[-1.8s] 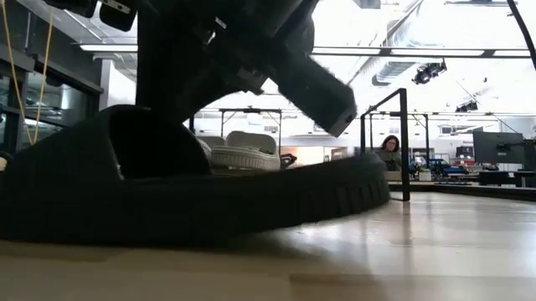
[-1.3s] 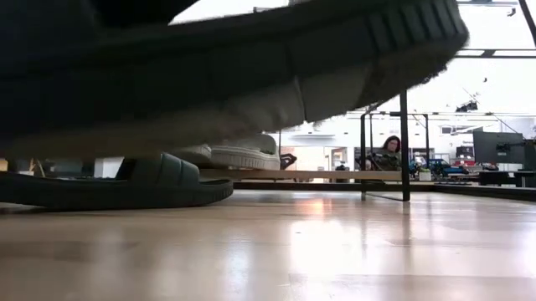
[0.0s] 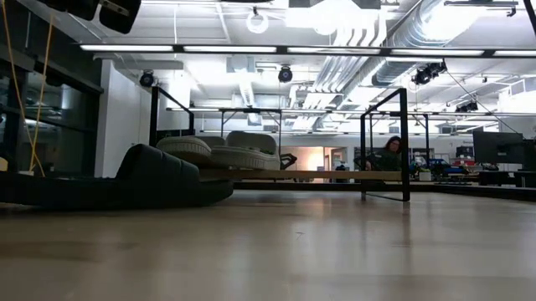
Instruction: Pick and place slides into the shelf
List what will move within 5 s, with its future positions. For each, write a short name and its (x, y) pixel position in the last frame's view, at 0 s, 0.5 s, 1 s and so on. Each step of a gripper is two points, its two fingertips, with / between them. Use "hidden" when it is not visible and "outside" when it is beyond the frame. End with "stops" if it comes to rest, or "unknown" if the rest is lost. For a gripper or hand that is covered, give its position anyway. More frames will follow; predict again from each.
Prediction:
black slide sandal: hidden hidden hidden hidden hidden (351, 47) (338, 47) (327, 62) (320, 72) (316, 82) (312, 88)
robot's left gripper: (87, 10)/(87, 10) (90, 15)/(90, 14) (96, 20)/(96, 20) (95, 21)/(95, 21) (98, 24)/(98, 24) (98, 24)/(98, 24) (98, 24)/(98, 24) (92, 25)/(92, 25) (86, 27)/(86, 27) stops
robot's right gripper: outside outside outside outside (350, 12)/(350, 12) (337, 27)/(337, 27) (328, 26)/(328, 26) (319, 40)/(319, 40) (318, 47)/(318, 47) (312, 63)/(312, 63) (308, 65)/(308, 65)

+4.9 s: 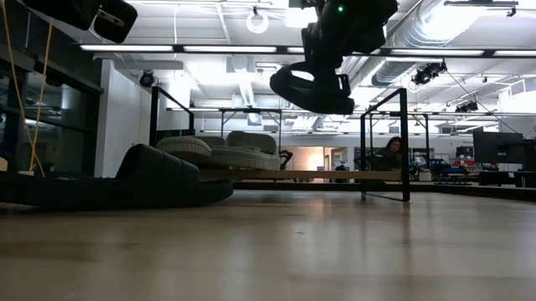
black slide sandal: (312, 89) (312, 82) (310, 52) (261, 0) hidden hidden hidden hidden hidden hidden hidden
robot's left gripper: (86, 27)/(86, 27) (86, 27)/(86, 27) (85, 22)/(85, 21) outside outside outside outside outside outside stops
robot's right gripper: (309, 66)/(309, 66) (303, 58)/(303, 58) (296, 30)/(296, 30) outside outside outside outside outside outside outside outside

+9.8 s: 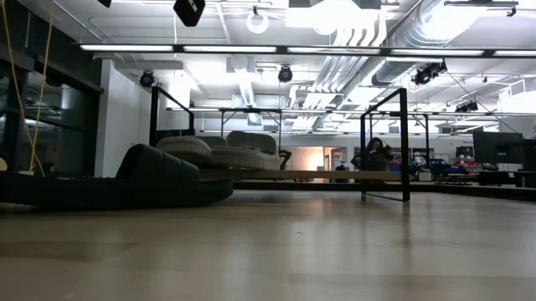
black slide sandal: hidden hidden hidden hidden hidden hidden (367, 1) (359, 26) (359, 57) (363, 74) (361, 89)
robot's right gripper: outside outside outside outside outside outside outside (382, 22)/(383, 28) (374, 57)/(374, 63) (380, 81)/(381, 86) (379, 96)/(379, 101)

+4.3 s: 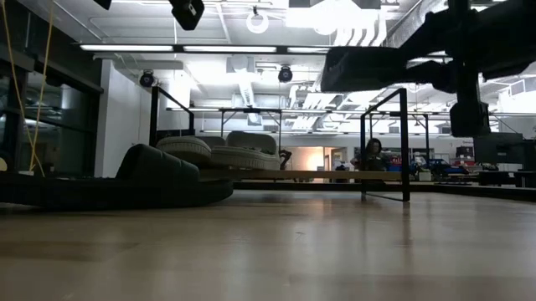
black slide sandal: (364, 69) (362, 83) (359, 98) (357, 113) (350, 126) (351, 130) (358, 131) (362, 140) (358, 150) stops
robot's right gripper: (381, 69)/(382, 75) (380, 93)/(380, 98) (370, 103)/(370, 108) (371, 112)/(371, 117) (365, 125)/(366, 129) (364, 133)/(366, 137) (373, 131)/(374, 135) (378, 139)/(379, 143) (373, 147)/(374, 152) (371, 139)/(374, 155) (368, 140)/(371, 153)

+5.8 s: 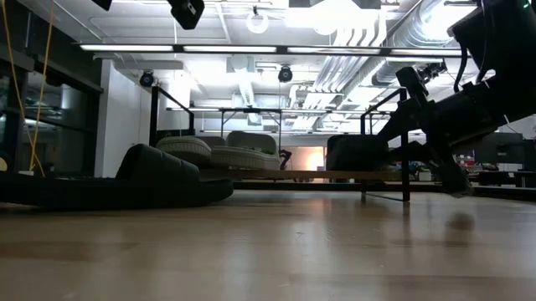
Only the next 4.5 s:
robot's left gripper: outside outside outside outside outside outside outside outside (187, 16)/outside (136, 20)/(130, 12)
robot's right gripper: (369, 148)/(373, 160) (382, 135)/(389, 148) (384, 139)/(393, 156) (385, 145)/(398, 164) (390, 153)/(405, 172) (395, 143)/(410, 162) (397, 31)/(412, 54) outside outside/(394, 13) outside/(381, 6)

